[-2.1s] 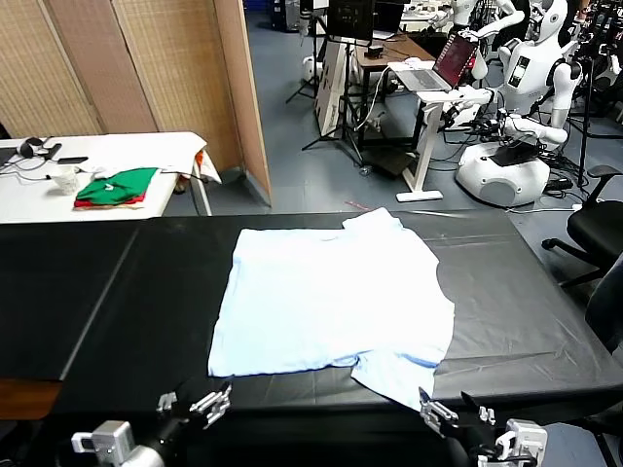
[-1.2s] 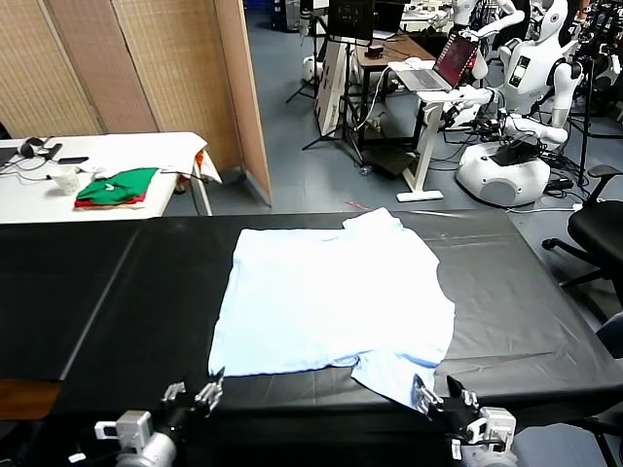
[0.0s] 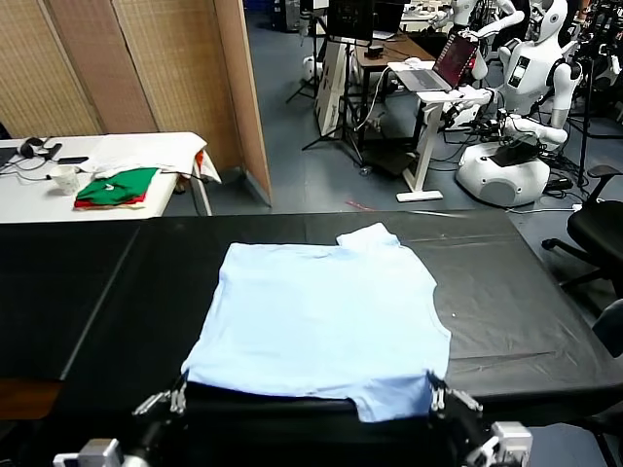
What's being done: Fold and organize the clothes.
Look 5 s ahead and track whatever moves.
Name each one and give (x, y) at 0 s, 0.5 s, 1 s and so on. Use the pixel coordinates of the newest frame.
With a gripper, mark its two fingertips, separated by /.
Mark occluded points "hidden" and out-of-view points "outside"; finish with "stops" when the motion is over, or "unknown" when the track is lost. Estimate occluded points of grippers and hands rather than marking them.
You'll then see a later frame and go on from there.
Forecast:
light blue T-shirt: (323, 322) (326, 297) (328, 290) (328, 290) (328, 290) (327, 291) (315, 304) (305, 322) (302, 326) stops
robot's left gripper: (190, 362)/(194, 362) (207, 316)/(211, 316) (213, 296)/(217, 296) (205, 295)/(226, 295) (194, 324)/(230, 323) (208, 332)/(217, 332) (186, 346)/(190, 346) (167, 381)/(176, 381) (131, 372)/(178, 374) (171, 296)/(207, 294) (184, 276)/(216, 273)
robot's right gripper: (427, 331)/(423, 331) (423, 297)/(420, 297) (416, 290)/(413, 290) (440, 304)/(404, 306) (445, 330)/(410, 330) (427, 330)/(423, 330) (426, 360)/(421, 360) (439, 364)/(407, 369) (442, 300)/(402, 307) (416, 254)/(382, 261) (396, 249)/(365, 255)

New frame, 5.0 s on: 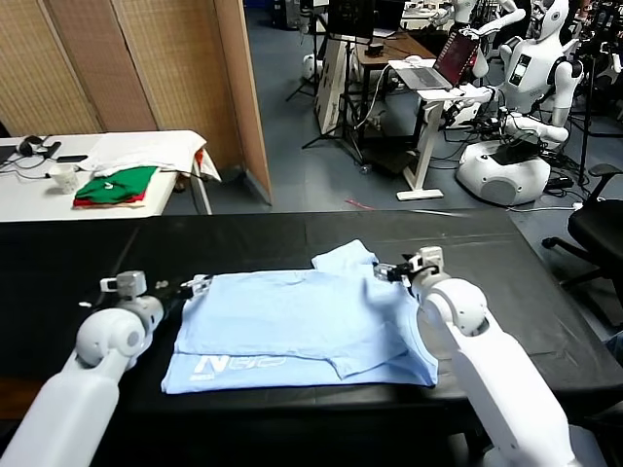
light blue T-shirt: (302, 326) (302, 326) (302, 326) (303, 327) (303, 337) (302, 342) stops
robot's left gripper: (184, 276)/(216, 273) (184, 277)/(215, 275) (204, 279)/(208, 279) (198, 276)/(201, 276) (193, 289)/(196, 290) (196, 331)/(200, 332) (189, 332)/(193, 333) (181, 331)/(203, 335) (183, 311)/(220, 312) (184, 313)/(219, 311) (194, 312)/(204, 312)
robot's right gripper: (396, 249)/(365, 255) (383, 249)/(353, 254) (367, 252)/(365, 252) (382, 248)/(379, 249) (392, 288)/(389, 289) (393, 315)/(390, 316) (397, 327)/(394, 328) (418, 318)/(381, 326) (425, 297)/(389, 300) (425, 301)/(390, 300) (410, 296)/(406, 296)

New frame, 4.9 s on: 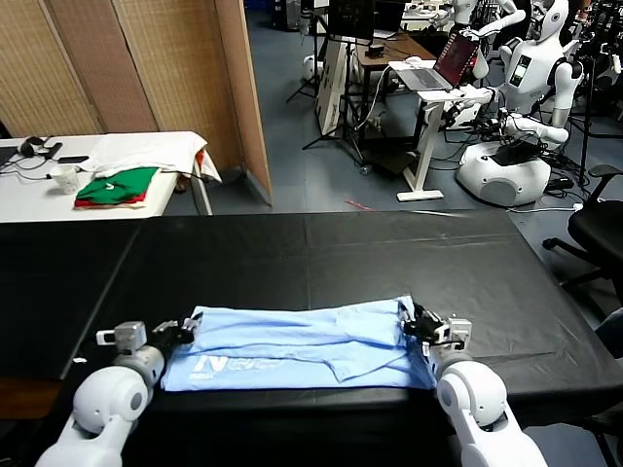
light blue T-shirt: (301, 346) (295, 342) (294, 341) (294, 341) (294, 341) (286, 341) (243, 339) (244, 339) (266, 339) (274, 340) (274, 341)
robot's left gripper: (191, 314)/(210, 313) (188, 303)/(193, 303) (162, 306)/(200, 305) (162, 335)/(199, 328) (174, 341)/(201, 334) (188, 336)/(192, 335) (121, 321)/(126, 322) (173, 316)/(178, 316) (277, 311)/(281, 311) (304, 314)/(309, 313) (311, 333)/(336, 332)
robot's right gripper: (410, 296)/(402, 296) (406, 296)/(395, 295) (438, 295)/(402, 293) (439, 294)/(402, 292) (438, 292)/(401, 289) (432, 291)/(396, 289) (433, 297)/(396, 294) (442, 308)/(405, 303) (447, 316)/(409, 311) (442, 315)/(405, 311) (428, 311)/(391, 311)

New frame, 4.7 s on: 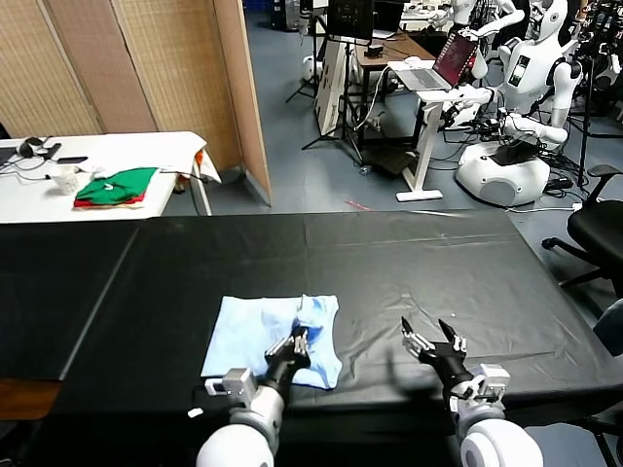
light blue T-shirt: (274, 341) (274, 341) (274, 341) (274, 341) (274, 341) (274, 341) (250, 339) (184, 330) (114, 318) (170, 326) (218, 335)
robot's left gripper: (307, 317)/(312, 317) (308, 334)/(344, 330) (243, 309)/(282, 307) (213, 314)/(252, 310) (208, 320)/(241, 312) (207, 330)/(236, 319) (215, 325)/(218, 323) (150, 313)/(154, 312) (57, 269)/(63, 269) (193, 291)/(197, 290) (265, 307)/(283, 303)
robot's right gripper: (438, 315)/(401, 312) (418, 309)/(381, 311) (371, 306)/(335, 317) (369, 308)/(333, 321) (392, 292)/(353, 299) (394, 291)/(355, 298) (394, 292)/(355, 298) (400, 297)/(361, 302) (397, 302)/(359, 307) (396, 309)/(357, 313) (368, 313)/(333, 317)

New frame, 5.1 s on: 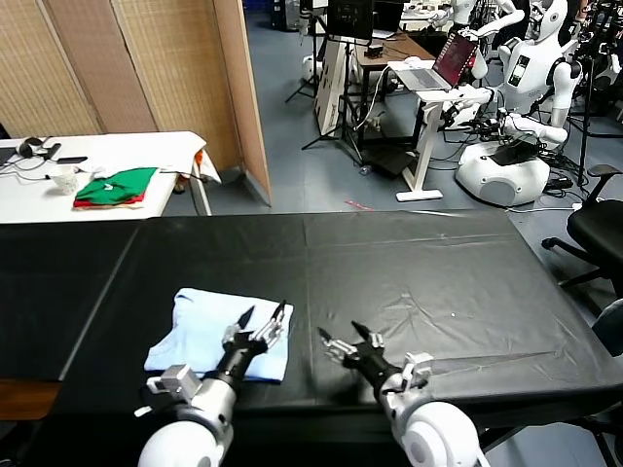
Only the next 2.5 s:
light blue T-shirt: (224, 336) (224, 336) (227, 336) (283, 340) (296, 341) (296, 341)
robot's left gripper: (262, 307)/(289, 302) (240, 312)/(277, 308) (233, 317)/(270, 313) (226, 319)/(264, 315) (200, 320)/(240, 316) (175, 356)/(219, 355)
robot's right gripper: (357, 317)/(322, 321) (307, 330)/(273, 337) (291, 337)/(288, 338) (338, 336)/(335, 336) (392, 327)/(362, 332) (442, 331)/(398, 336)

